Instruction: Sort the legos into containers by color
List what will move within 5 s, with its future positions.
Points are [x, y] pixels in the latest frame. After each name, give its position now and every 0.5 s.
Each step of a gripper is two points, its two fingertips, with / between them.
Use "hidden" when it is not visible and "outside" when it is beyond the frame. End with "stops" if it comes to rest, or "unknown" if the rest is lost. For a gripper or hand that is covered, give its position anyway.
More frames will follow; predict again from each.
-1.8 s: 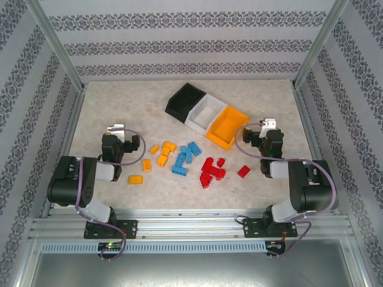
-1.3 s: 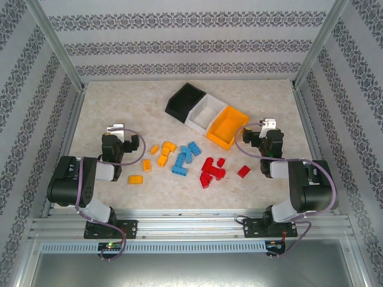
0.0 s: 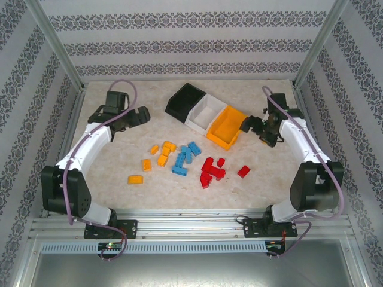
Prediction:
red rectangular brick: [244, 172] [244, 172] [244, 172] [245, 172] [247, 164] [240, 139] [231, 125] [226, 130] stops
robot's left gripper: [125, 122]/[145, 115] [154, 138]/[174, 134] [154, 139]/[173, 135] [154, 138]/[174, 135] [154, 136]/[173, 133] [151, 137]/[170, 133] [146, 137]/[165, 132] [145, 137]/[163, 131] [144, 144]/[160, 141] [145, 148]/[157, 147] [148, 149]/[157, 148]
robot's right gripper: [244, 130]/[262, 141] [240, 165]/[255, 174] [236, 169]/[248, 177] [240, 172]/[247, 177] [243, 166]/[249, 169] [242, 127]/[248, 131] [228, 123]/[235, 127] [226, 121]/[237, 127] [222, 136]/[233, 141] [222, 145]/[232, 150] [222, 146]/[232, 151]

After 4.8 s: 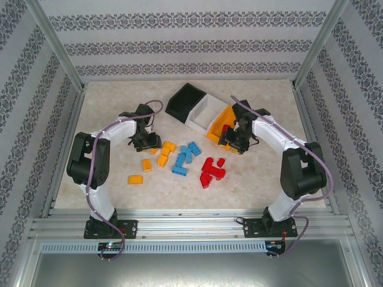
small yellow brick: [154, 149] [154, 149] [150, 154] [150, 150] [154, 139] [167, 128] [180, 116] [186, 111] stops
robot's left gripper: [147, 150]/[157, 148] [151, 149]/[157, 148] [148, 152]/[158, 150] [150, 151]/[153, 150] [154, 135]/[156, 135] [169, 96]/[170, 95] [172, 93]/[177, 88] [166, 118]/[176, 118] [154, 159]/[164, 160] [158, 159]/[167, 161] [160, 162]/[165, 162]
robot's right gripper: [222, 146]/[232, 151] [222, 145]/[232, 151] [221, 146]/[231, 151] [221, 146]/[231, 152] [220, 146]/[230, 151] [226, 149]/[235, 155] [228, 151]/[238, 157] [224, 150]/[234, 155] [219, 153]/[229, 158] stops

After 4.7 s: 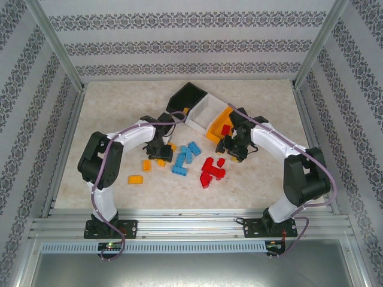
yellow brick: [162, 161] [162, 160] [170, 128] [177, 103] [183, 97] [188, 99] stops
robot's left gripper: [158, 160]/[167, 161] [159, 160]/[165, 161] [161, 130]/[165, 128] [176, 100]/[179, 96] [178, 98]/[183, 93] [167, 110]/[178, 102] [149, 138]/[161, 131] [146, 137]/[159, 130] [142, 136]/[155, 128] [146, 138]/[159, 131] [149, 140]/[162, 134]
robot's right gripper: [219, 154]/[231, 159] [219, 153]/[231, 159] [219, 155]/[231, 161] [223, 156]/[234, 162] [224, 159]/[237, 164] [202, 154]/[215, 155] [197, 152]/[208, 150] [193, 153]/[205, 150] [194, 152]/[203, 150] [199, 130]/[207, 131] [188, 145]/[199, 143]

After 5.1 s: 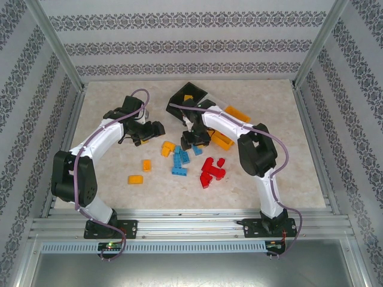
long blue brick: [196, 148] [197, 146] [199, 146] [199, 146] [199, 145] [205, 122] [207, 116] stops
long red brick: [208, 164] [208, 164] [208, 164] [208, 164] [208, 164] [208, 164] [208, 164] [208, 164] [208, 164] [201, 165] [199, 165]
robot's left gripper: [148, 140]/[162, 134] [148, 142]/[162, 136] [148, 143]/[162, 137] [149, 144]/[163, 138] [149, 144]/[163, 138] [156, 139]/[171, 133] [162, 144]/[177, 141] [162, 146]/[177, 144] [165, 148]/[180, 146] [158, 150]/[173, 148] [147, 154]/[162, 151]
robot's right gripper: [188, 149]/[199, 147] [192, 150]/[202, 147] [193, 149]/[204, 147] [194, 146]/[206, 144] [196, 146]/[202, 145] [198, 125]/[204, 126] [208, 106]/[215, 109] [208, 112]/[219, 116] [216, 159]/[230, 162] [214, 160]/[225, 163] [218, 160]/[223, 161]

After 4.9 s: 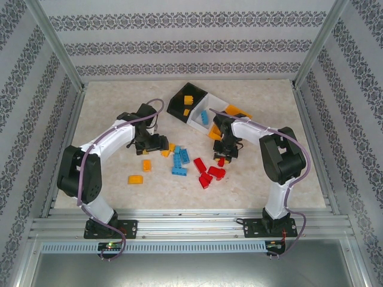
yellow brick: [147, 165] [147, 165] [147, 165] [147, 165] [150, 157] [160, 138] [170, 119] [182, 108] [196, 102] stops
small red brick: [221, 161] [229, 136] [232, 122] [227, 126] [222, 129] hidden hidden hidden hidden [222, 129] [222, 129]
rounded red brick: [221, 174] [221, 174] [221, 174] [221, 174] [221, 174] [221, 174] [221, 174] [221, 174] [220, 174] [224, 175] [227, 161]
red rectangular brick: [214, 171] [214, 171] [214, 171] [214, 171] [214, 171] [214, 171] [214, 171] [213, 171] [213, 172] [216, 171] [218, 155]
robot's left gripper: [149, 152]/[164, 150] [133, 163]/[150, 158] [130, 172]/[149, 165] [135, 165]/[155, 159] [142, 168]/[156, 165] [147, 164]/[153, 162] [164, 119]/[170, 117] [179, 104]/[184, 102] [178, 107]/[188, 101] [171, 107]/[184, 101] [175, 135]/[189, 130]
robot's right gripper: [218, 161]/[223, 162] [225, 122]/[229, 124] [229, 124]/[234, 125] [228, 119]/[237, 122] [229, 131]/[240, 135] [226, 135]/[237, 138] [212, 162]/[225, 163] [214, 171]/[227, 173] [214, 172]/[225, 174] [222, 173]/[227, 174] [225, 154]/[230, 155]

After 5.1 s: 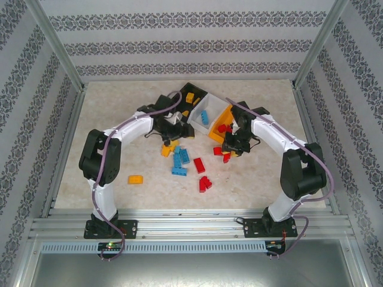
rounded red brick: [227, 157] [230, 163] [230, 163] [229, 163] [226, 168] [229, 142] [230, 122] hidden hidden hidden hidden
robot's left gripper: [179, 143]/[192, 137] [181, 145]/[195, 139] [180, 146]/[194, 140] [178, 148]/[192, 143] [176, 149]/[191, 144] [175, 148]/[190, 143] [164, 146]/[182, 140] [154, 147]/[173, 143] [154, 147]/[174, 143] [154, 150]/[174, 145] [155, 150]/[174, 145]
robot's right gripper: [225, 153]/[229, 155] [224, 158]/[234, 160] [225, 159]/[234, 161] [224, 158]/[234, 159] [223, 166]/[231, 167] [224, 155]/[229, 156] [227, 121]/[231, 123] [222, 122]/[232, 124] [210, 146]/[226, 147] [208, 159]/[223, 158] [209, 160]/[221, 158]

